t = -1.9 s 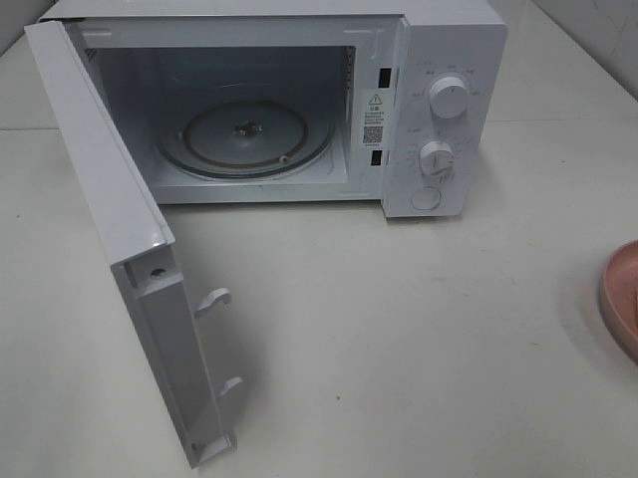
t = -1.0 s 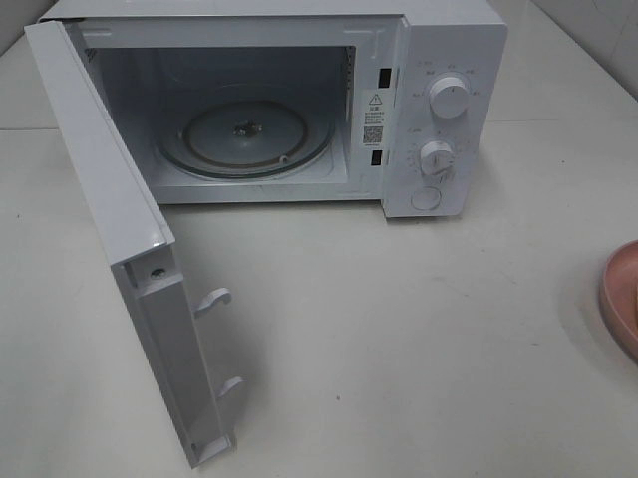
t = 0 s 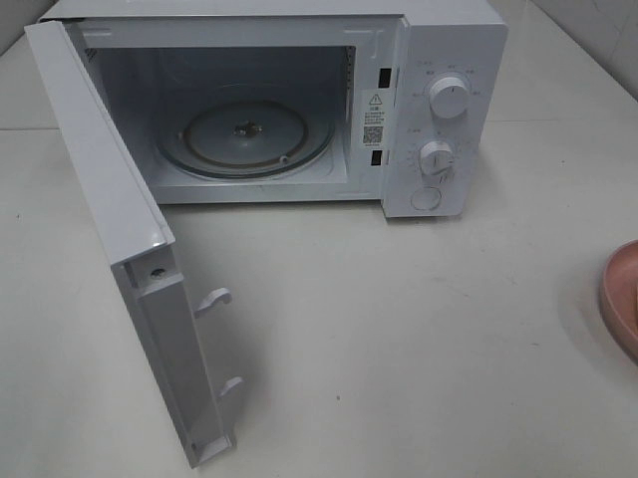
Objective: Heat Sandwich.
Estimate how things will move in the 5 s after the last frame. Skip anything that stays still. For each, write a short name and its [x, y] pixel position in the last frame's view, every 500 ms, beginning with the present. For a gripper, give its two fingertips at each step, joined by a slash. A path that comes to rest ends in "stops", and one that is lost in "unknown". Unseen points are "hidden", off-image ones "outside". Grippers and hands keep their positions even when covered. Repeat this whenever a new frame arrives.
white microwave door: [124, 227] [124, 227] [124, 227] [124, 227] [124, 227] [124, 227] [137, 219] [171, 198] [205, 177] [226, 137] [229, 130]
black robot gripper: outside outside outside outside outside outside outside outside [188, 225]/[178, 172] [287, 203]/[268, 154] [367, 178]/[340, 133]

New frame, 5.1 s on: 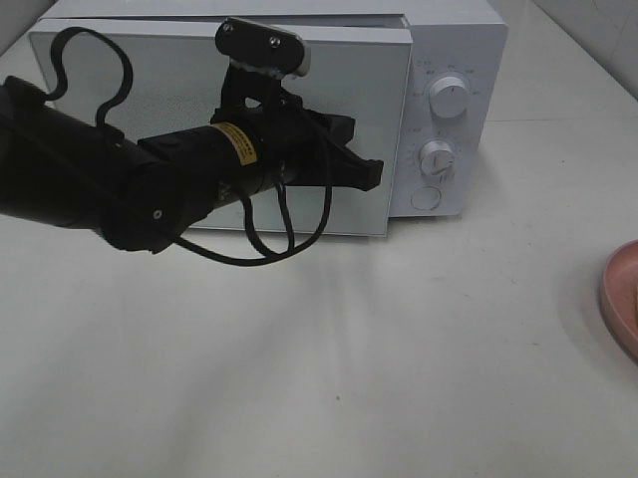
black robot gripper: [381, 173]/[353, 129] [411, 153]/[379, 110] [427, 131]/[393, 94] [433, 121]/[398, 87] [437, 117]/[399, 84] [434, 178]/[389, 141] [347, 254]/[341, 207] [225, 285]/[241, 226] [138, 265]/[143, 197] outside outside

